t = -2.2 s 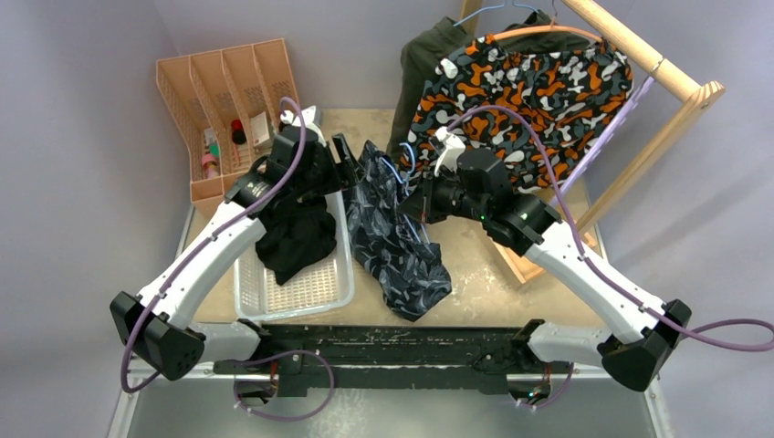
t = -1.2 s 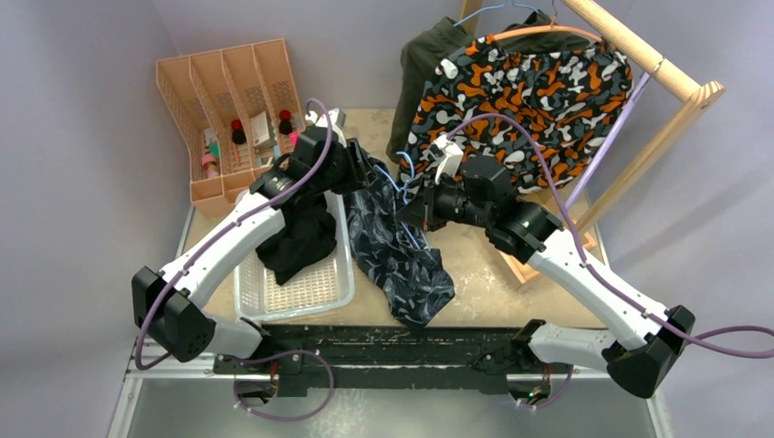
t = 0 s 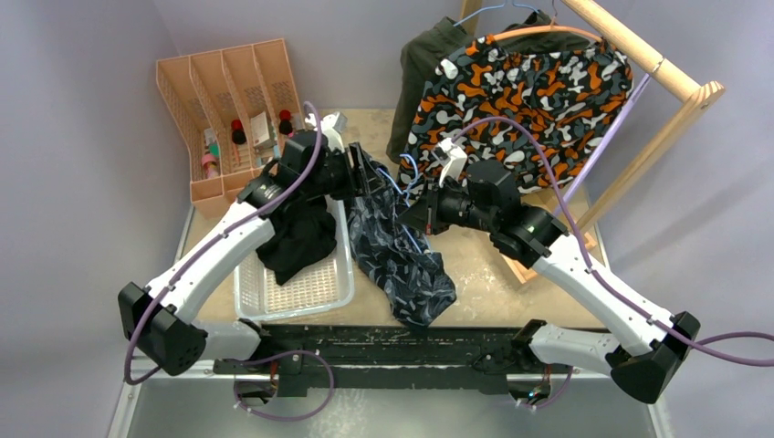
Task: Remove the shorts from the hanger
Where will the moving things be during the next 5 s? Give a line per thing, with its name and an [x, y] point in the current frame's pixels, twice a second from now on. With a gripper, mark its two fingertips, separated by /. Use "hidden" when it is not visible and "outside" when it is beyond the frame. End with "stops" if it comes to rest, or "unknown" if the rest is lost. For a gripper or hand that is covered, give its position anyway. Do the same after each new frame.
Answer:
dark grey patterned shorts: [397, 247] [395, 244] [395, 244] [394, 244] [394, 244] [394, 243] [391, 239] [390, 237] stops
robot's left gripper: [367, 185]/[382, 183] [371, 172]/[380, 169] [368, 170]/[368, 170] [351, 174]/[369, 170] [363, 177]/[382, 177] [364, 186]/[387, 183] [372, 182]/[390, 176] [363, 182]/[363, 182] [350, 167]/[351, 167] [369, 176]/[369, 176] [354, 151]/[354, 151]
robot's right gripper: [399, 219]/[399, 219] [396, 216]/[396, 216] [395, 218]/[395, 218] [394, 219]/[394, 219] [392, 221]/[392, 221] [396, 215]/[396, 215] [389, 210]/[389, 210] [394, 210]/[394, 210] [392, 212]/[392, 212] [396, 225]/[396, 225] [405, 235]/[405, 235]

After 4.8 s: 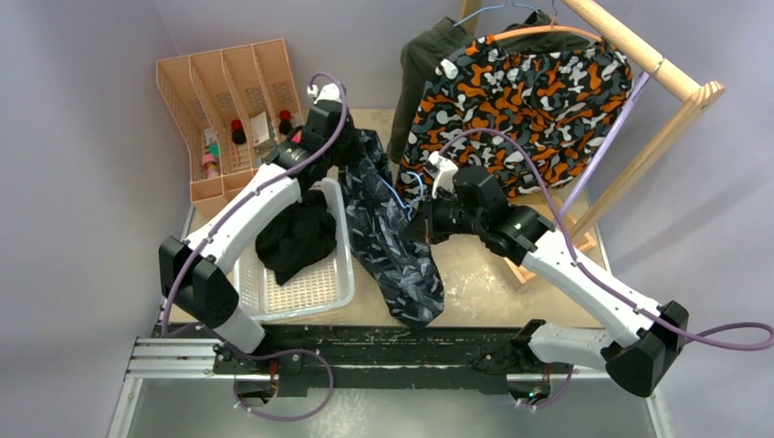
dark grey patterned shorts: [387, 230] [392, 238] [403, 267] [406, 272] stops
blue wire hanger: [399, 202] [409, 196] [422, 192] [413, 175] [412, 185] [423, 189] [425, 189] [427, 185] [432, 182] [425, 192] [433, 193]
robot's left gripper: [361, 149]/[361, 149] [361, 163]/[361, 163] [370, 209]/[382, 206] [384, 228]/[400, 226] [399, 257]/[416, 258] [395, 277]/[415, 280] [427, 260]/[446, 264] [427, 262]/[427, 262] [408, 258]/[408, 258] stops
robot's right gripper: [402, 236]/[402, 236] [412, 229]/[412, 229] [417, 212]/[417, 212] [407, 192]/[407, 192] [404, 194]/[404, 194] [416, 198]/[416, 198] [416, 204]/[416, 204] [411, 204]/[411, 204] [403, 211]/[415, 210] [398, 225]/[406, 223] [397, 222]/[400, 221]

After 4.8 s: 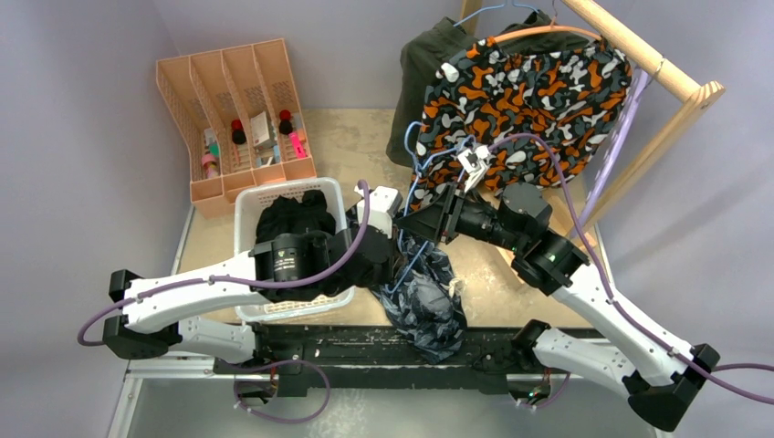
blue wire hanger: [428, 197] [442, 185] [449, 171] [453, 155] [450, 152] [439, 117] [443, 108] [452, 111] [466, 110] [525, 97] [560, 92]
robot's left gripper: [404, 259]/[404, 259] [402, 256]/[403, 256] [380, 226]/[406, 233] [366, 220]/[395, 229] [397, 223]/[397, 223] [387, 189]/[387, 189] [401, 170]/[401, 170] [400, 189]/[400, 189] [403, 177]/[403, 177] [451, 167]/[451, 167] [493, 152]/[493, 152]
robot's right gripper: [397, 222]/[401, 221] [404, 219]/[404, 219] [422, 186]/[422, 186] [415, 171]/[415, 171] [411, 175]/[411, 175] [419, 194]/[425, 194] [416, 240]/[428, 237] [418, 255]/[430, 249] stops

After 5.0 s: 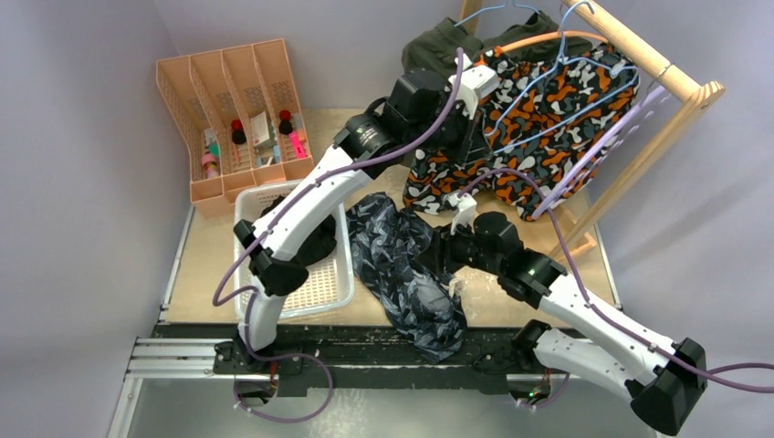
dark grey patterned shorts: [408, 277] [408, 277] [408, 277] [408, 277] [408, 277] [408, 277] [408, 277] [408, 277] [408, 277] [399, 270] [391, 239]
blue wire hanger: [560, 92] [574, 85] [578, 88] [581, 94] [584, 98] [575, 95] [566, 93] [562, 93] stops
robot's left gripper: [493, 152]/[493, 152] [518, 138]/[518, 138] [520, 147]/[520, 147] [522, 159]/[522, 159] [523, 163]/[523, 163] [515, 159]/[525, 166] [450, 153]/[474, 168] [363, 187]/[393, 195] [336, 203]/[366, 204] [299, 205]/[331, 201] [256, 202]/[284, 187]
robot's right gripper: [416, 258]/[427, 252] [415, 259]/[427, 252] [416, 257]/[428, 251] [415, 258]/[427, 252] [414, 257]/[426, 252] [415, 256]/[427, 251] [417, 254]/[432, 249] [406, 280]/[437, 278] [398, 289]/[430, 286] [403, 286]/[403, 286] [384, 226]/[385, 226]

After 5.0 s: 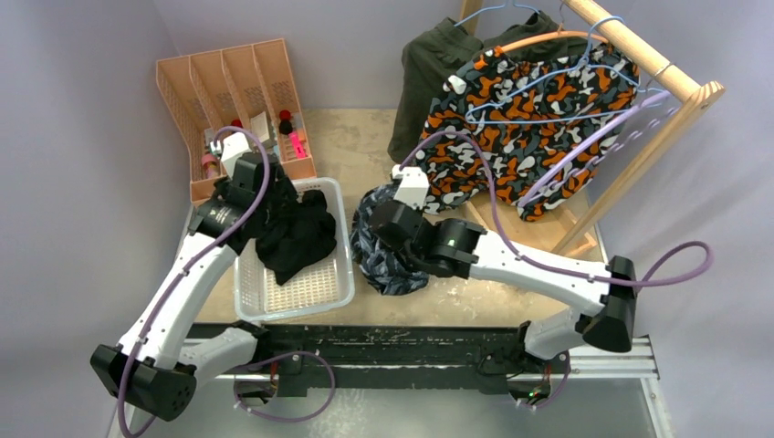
dark grey patterned shorts: [391, 238] [368, 201] [317, 181] [302, 220] [294, 230] [295, 230] [295, 230] [293, 231] [287, 225] stops
robot's left gripper: [256, 202]/[284, 187] [230, 203]/[258, 183] [191, 219]/[216, 190] [175, 230]/[198, 198] [175, 230]/[198, 199] [180, 228]/[204, 198] [181, 227]/[205, 197] [182, 225]/[206, 195] [184, 226]/[209, 196] [206, 211]/[233, 186] [280, 153]/[310, 140]
robot's right gripper: [384, 227]/[384, 227] [362, 187]/[362, 187] [313, 154]/[314, 154] [299, 217]/[299, 217] [288, 227]/[291, 225] [293, 218]/[306, 207] [288, 197]/[298, 188] [313, 255]/[320, 249] [303, 237]/[310, 232] [303, 197]/[319, 186] [362, 259]/[379, 245]

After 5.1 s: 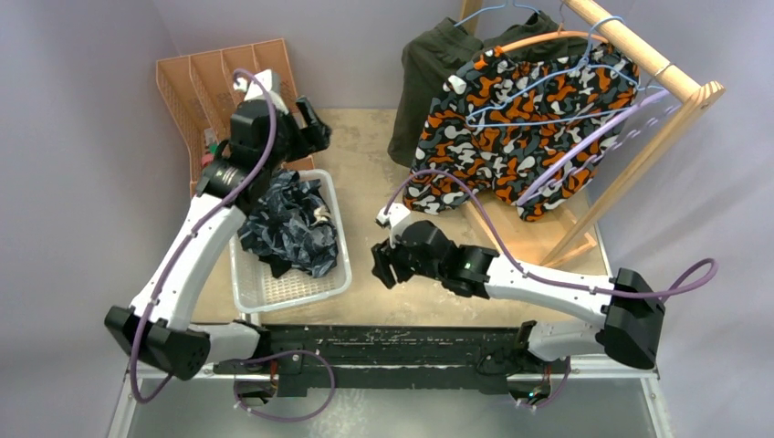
orange camouflage shorts: [520, 129] [520, 129] [520, 129] [520, 129] [521, 127] [520, 122] [517, 124] [515, 121] [511, 118] [489, 134] [466, 136]
orange hanger: [549, 41] [549, 41] [549, 41] [549, 41] [549, 38] [540, 25] [537, 26] [535, 22] [529, 17] [508, 28] [479, 34]
lilac plastic hanger: [596, 146] [596, 146] [596, 146] [596, 146] [595, 146] [587, 144] [584, 146] stops
robot's left gripper: [299, 139]/[328, 130] [384, 95]/[407, 95] [426, 72]/[446, 79] [459, 66]/[475, 73] [476, 74]/[481, 76] [484, 76]/[485, 76] [480, 77]/[481, 78] [480, 78]/[481, 79] [476, 66]/[477, 67] [450, 82]/[452, 83] [423, 92]/[425, 93]
robot's right gripper: [373, 271]/[390, 257] [388, 281]/[405, 267] [390, 286]/[408, 273] [391, 288]/[409, 276] [390, 289]/[408, 276] [391, 287]/[410, 276] [392, 288]/[412, 278] [390, 286]/[410, 276] [390, 286]/[410, 276] [392, 281]/[412, 272] [394, 266]/[416, 259]

